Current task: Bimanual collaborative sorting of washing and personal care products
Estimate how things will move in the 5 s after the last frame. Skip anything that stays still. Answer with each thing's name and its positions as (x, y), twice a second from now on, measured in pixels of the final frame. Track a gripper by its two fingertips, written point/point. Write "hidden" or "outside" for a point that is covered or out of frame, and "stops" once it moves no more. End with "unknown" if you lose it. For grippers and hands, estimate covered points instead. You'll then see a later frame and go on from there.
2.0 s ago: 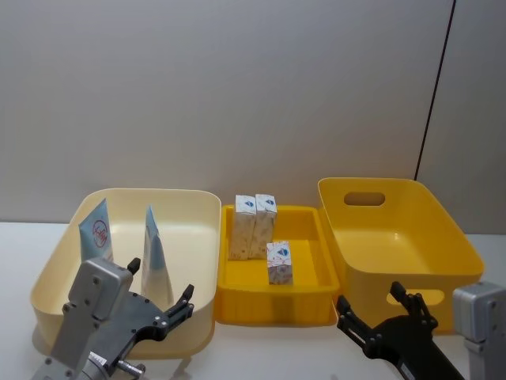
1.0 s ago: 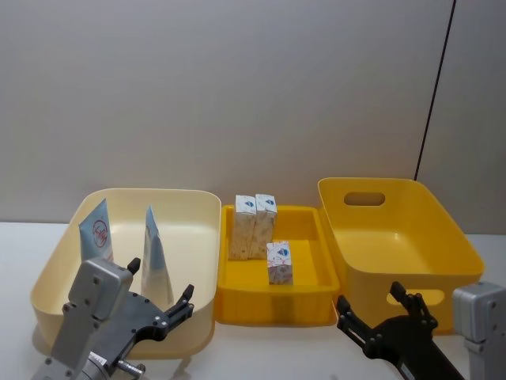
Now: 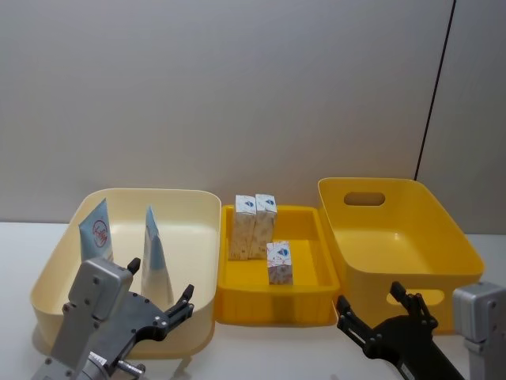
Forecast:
robot's right gripper: (341, 299)/(393, 284) (341, 299)/(393, 284) (389, 298)/(443, 280) (457, 298)/outside (443, 295)/(497, 274) (388, 293)/(438, 277) (324, 278)/(374, 260) (288, 269)/(339, 251) (264, 259)/(315, 245) (257, 261)/(306, 247) (251, 263)/(300, 249)

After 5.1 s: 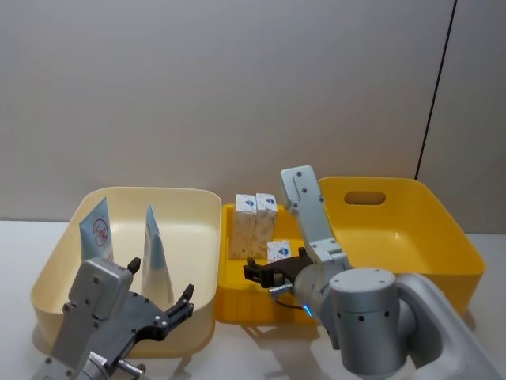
white patterned tissue pack: (279, 270) (279, 270) (279, 270) (283, 268) (283, 268) (283, 268) (282, 267) (279, 250) (285, 200) (321, 142) (357, 134)
robot's right gripper: (252, 263)/(300, 249) (255, 265)/(302, 251) (258, 266)/(304, 253) (269, 264)/(294, 257) (272, 264)/(291, 258) (272, 264)/(291, 258) (272, 264)/(291, 258) (268, 250)/(287, 244) (268, 196)/(288, 190) (305, 131)/(326, 125) (363, 114)/(384, 107)

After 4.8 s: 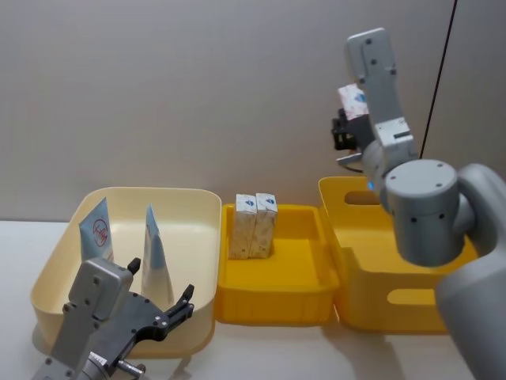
white patterned tissue pack: (354, 116) (362, 160) (369, 205) (377, 249) (375, 247) (372, 248) stops
robot's left gripper: (138, 259)/(189, 286) (138, 259)/(189, 286) (138, 259)/(189, 286) (138, 259)/(189, 286) (139, 258)/(189, 285) (144, 255)/(193, 283) (138, 246)/(187, 271) (137, 242)/(186, 264) (142, 236)/(189, 256) (152, 236)/(184, 249) (161, 240)/(174, 245)
robot's right gripper: (345, 111)/(367, 104) (373, 130)/(394, 122) (372, 162)/(392, 155) (364, 176)/(398, 164) (358, 182)/(405, 165) stops

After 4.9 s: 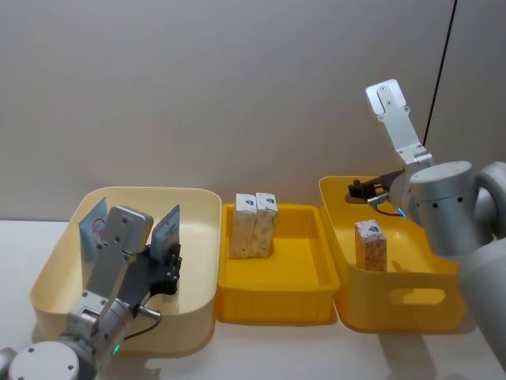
blue and white tube: (164, 260) (164, 260) (164, 260) (164, 260) (162, 237) (162, 186) (159, 145) (151, 126) (146, 124) (150, 123) (157, 125)
robot's left gripper: (160, 240)/(175, 246) (161, 240)/(173, 245) (161, 240)/(174, 245) (161, 240)/(174, 245) (159, 222)/(171, 227) (156, 166)/(170, 171) (148, 113)/(163, 116) (137, 105)/(151, 108) (129, 103)/(143, 106) (135, 102)/(149, 105) (141, 106)/(155, 109)
robot's right gripper: (358, 183)/(404, 166) (358, 183)/(404, 166) (358, 183)/(404, 166) (358, 183)/(404, 166) (358, 183)/(404, 166) (358, 183)/(404, 166) (339, 179)/(384, 160) (304, 171)/(347, 148) (285, 176)/(324, 146) (255, 186)/(288, 148) (224, 202)/(250, 156)

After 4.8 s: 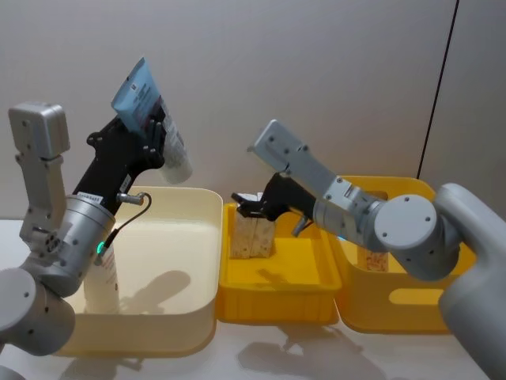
blue and white tube: (155, 123) (159, 128) (163, 132) (166, 131) (167, 133) (173, 139) (178, 145) (176, 152) stops
robot's left gripper: (140, 103)/(154, 106) (142, 110)/(156, 112) (147, 113)/(161, 116) (151, 111)/(165, 114) (152, 115)/(166, 118) (160, 121)/(174, 124) (164, 126)/(178, 129) (164, 135)/(177, 137) stops
robot's right gripper: (234, 196)/(263, 153) (223, 202)/(249, 156) (228, 195)/(257, 152) (214, 208)/(240, 164) (205, 205)/(231, 161) (191, 205)/(218, 161) (181, 209)/(207, 164) (176, 211)/(201, 165) (176, 204)/(194, 172) stops

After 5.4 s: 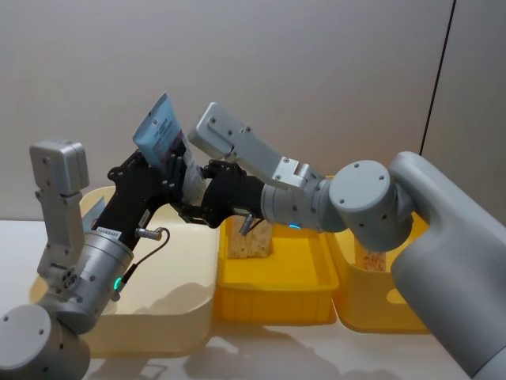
blue and white tube: (173, 154) (173, 154) (186, 145) (227, 130) (279, 124) (331, 132) (383, 141) (395, 145) (383, 134) (384, 245) (386, 249)
robot's left gripper: (163, 139)/(177, 141) (152, 135)/(190, 142) (145, 135)/(197, 144) stops
robot's right gripper: (176, 203)/(193, 172) (176, 203)/(193, 172) (180, 199)/(197, 169) (225, 176)/(244, 148) (275, 165)/(297, 141) (334, 164)/(358, 142) (388, 178)/(412, 157) (398, 182)/(420, 161) (387, 173)/(407, 152) (379, 176)/(409, 143) (378, 175)/(408, 142)

